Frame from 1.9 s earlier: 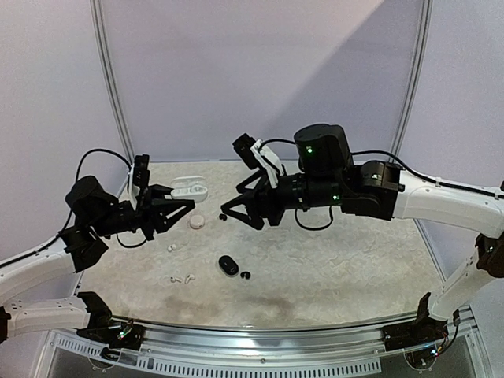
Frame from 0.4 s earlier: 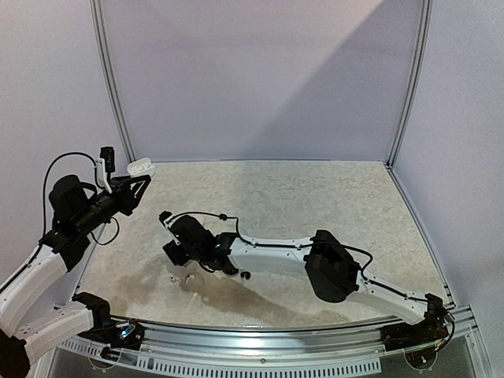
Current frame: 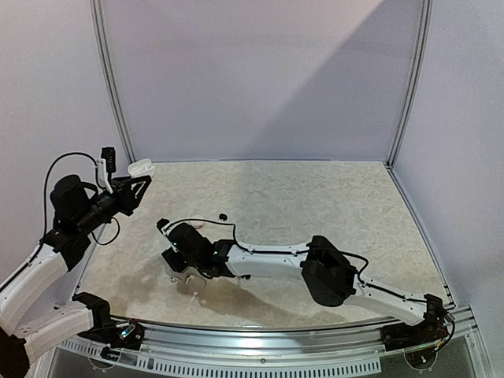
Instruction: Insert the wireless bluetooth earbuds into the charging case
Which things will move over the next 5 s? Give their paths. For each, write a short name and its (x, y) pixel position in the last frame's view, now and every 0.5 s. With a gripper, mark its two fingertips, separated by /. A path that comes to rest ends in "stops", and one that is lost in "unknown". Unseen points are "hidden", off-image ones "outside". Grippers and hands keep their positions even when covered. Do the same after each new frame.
white charging case: (141, 169) (141, 170) (141, 171) (142, 173) (155, 181) (164, 186) (172, 191) stops
robot's left gripper: (144, 177)/(148, 178) (144, 179)/(148, 180) (144, 180)/(148, 181) (143, 180)/(148, 180) (153, 185)/(157, 187) (173, 198)/(176, 202) stops
robot's right gripper: (165, 255)/(179, 243) (167, 250)/(177, 242) (170, 249)/(176, 245) (186, 251)/(191, 246) (231, 225)/(237, 221) (300, 261)/(306, 260) (301, 277)/(308, 276) (293, 283)/(314, 280) (306, 239)/(315, 235) (307, 272)/(310, 266) (307, 279)/(309, 273)

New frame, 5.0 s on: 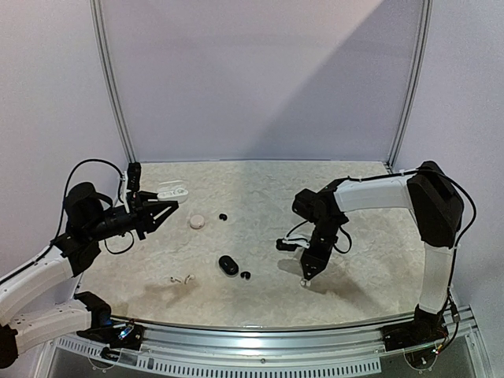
white charging case: (172, 192) (173, 193) (173, 193) (181, 203) (194, 217) (204, 226) (205, 227) (206, 228) (206, 227) (206, 223) (205, 223)
white clip earbud: (306, 282) (306, 285) (306, 284) (276, 234) (222, 205) (190, 216) (193, 222) stops
robot's left gripper: (175, 199)/(177, 204) (175, 199)/(177, 204) (175, 199)/(177, 205) (180, 206)/(182, 212) (200, 226)/(200, 235) (207, 229)/(206, 238) (208, 228)/(208, 238) (208, 228)/(208, 238) (208, 227)/(208, 236) stops
robot's right gripper: (307, 279)/(309, 273) (304, 287)/(306, 283) (306, 288)/(306, 286) (279, 234)/(280, 233) (206, 202)/(207, 200) (191, 219)/(192, 217) (196, 226)/(196, 225) (198, 229)/(199, 222) (195, 227)/(196, 216) (195, 182)/(200, 172) (205, 217)/(210, 209)

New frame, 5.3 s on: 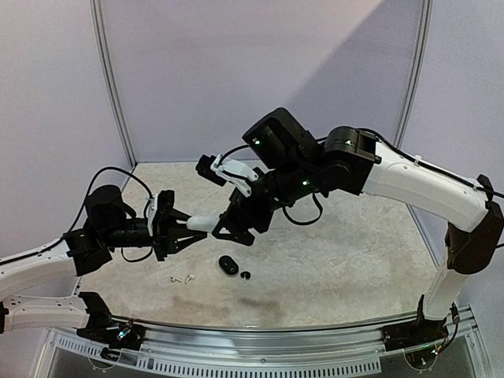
white charging case: (203, 224) (202, 226) (209, 219) (284, 205) (287, 221) (289, 230) (289, 230) hidden hidden (289, 230) (289, 230)
black charging case: (228, 265) (228, 265) (228, 265) (228, 265) (228, 265) (228, 265) (228, 265) hidden hidden (206, 195) (194, 192)
robot's left gripper: (205, 224)/(206, 233) (206, 227)/(206, 237) (204, 210)/(208, 243) (173, 197)/(196, 208) (166, 212)/(190, 220) (169, 211)/(193, 217) (161, 221)/(185, 225) (159, 222)/(182, 225) (160, 220)/(182, 223) (176, 214)/(190, 219) (189, 188)/(193, 195)
robot's right gripper: (214, 236)/(230, 203) (209, 238)/(213, 225) (215, 226)/(217, 219) (286, 216)/(291, 217) (289, 232)/(298, 236) (298, 219)/(318, 219) (210, 253)/(232, 234) (222, 267)/(241, 252) (228, 267)/(238, 259) (217, 222)/(225, 209) (194, 202)/(200, 186)

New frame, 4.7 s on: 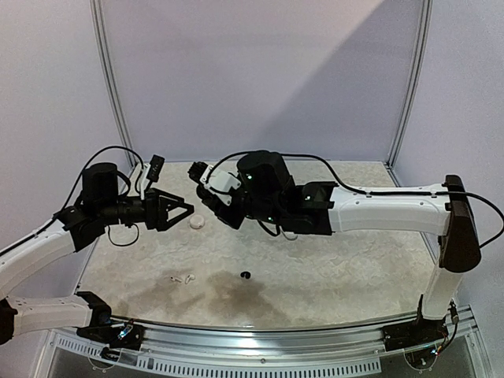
black charging case: (206, 195) (188, 190) (183, 191) (169, 198) (159, 203) (160, 204) (161, 205) (164, 204) (169, 202) (174, 200) (183, 192)
robot's left gripper: (183, 201)/(192, 208) (192, 189)/(195, 192) (191, 193)/(193, 193) (158, 195)/(163, 196) (157, 202)/(163, 202) (157, 202)/(162, 202) (157, 203)/(163, 203) (159, 202)/(164, 202) (169, 199)/(173, 201) (171, 197)/(175, 199) (177, 184)/(178, 189)
robot's right gripper: (205, 202)/(213, 188) (192, 202)/(197, 185) (192, 207)/(199, 186) (201, 186)/(219, 176) (214, 211)/(228, 208) (220, 216)/(229, 214) (222, 218)/(227, 217) (242, 239)/(247, 236) (261, 263)/(269, 257) (260, 265)/(273, 255) (221, 189)/(239, 169)

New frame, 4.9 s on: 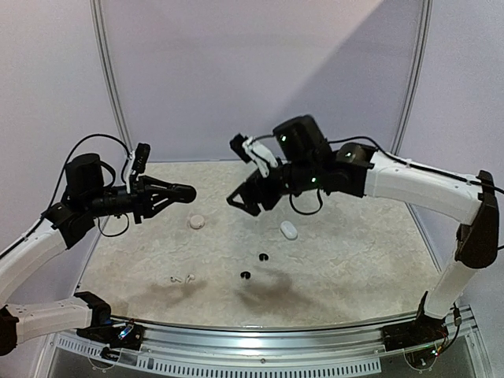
black charging case: (182, 194) (187, 178) (186, 176) (204, 178) (208, 176) (202, 175) (199, 175) (199, 177) stops
robot's left gripper: (178, 189)/(179, 193) (183, 173)/(182, 179) (185, 168)/(183, 181) (183, 176)/(182, 208) (190, 180)/(190, 206) (191, 178)/(191, 197) (192, 176)/(192, 191) (195, 179)/(195, 188) (197, 180)/(197, 188) stops
robot's right gripper: (228, 203)/(247, 184) (196, 190)/(204, 172) (196, 185)/(199, 178) (215, 184)/(217, 177) (223, 184)/(224, 177) (213, 182)/(215, 174) (210, 181)/(212, 173) (210, 185)/(212, 177) stops

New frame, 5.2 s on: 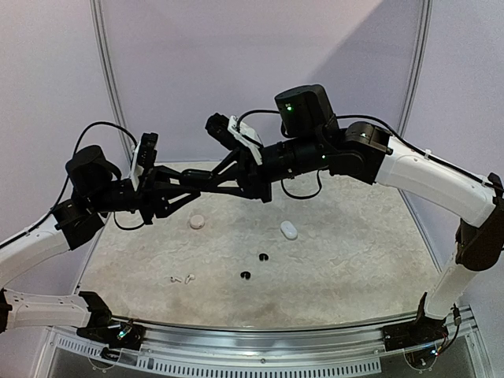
black charging case: (197, 180) (198, 188) (199, 194) (200, 199) (196, 200) (191, 201) (190, 204) stops
robot's left gripper: (200, 183)/(199, 191) (200, 190)/(200, 199) (199, 201)/(199, 211) (200, 205)/(200, 214) (199, 205)/(199, 212) (190, 207)/(191, 213) stops
robot's right gripper: (209, 187)/(211, 178) (200, 191)/(205, 172) (204, 184)/(210, 167) (204, 188)/(211, 172) (218, 164)/(224, 153) (257, 231)/(262, 226) (267, 250)/(270, 245) (264, 251)/(267, 247) (263, 255)/(266, 251) (263, 257)/(266, 253) (264, 265)/(266, 263)

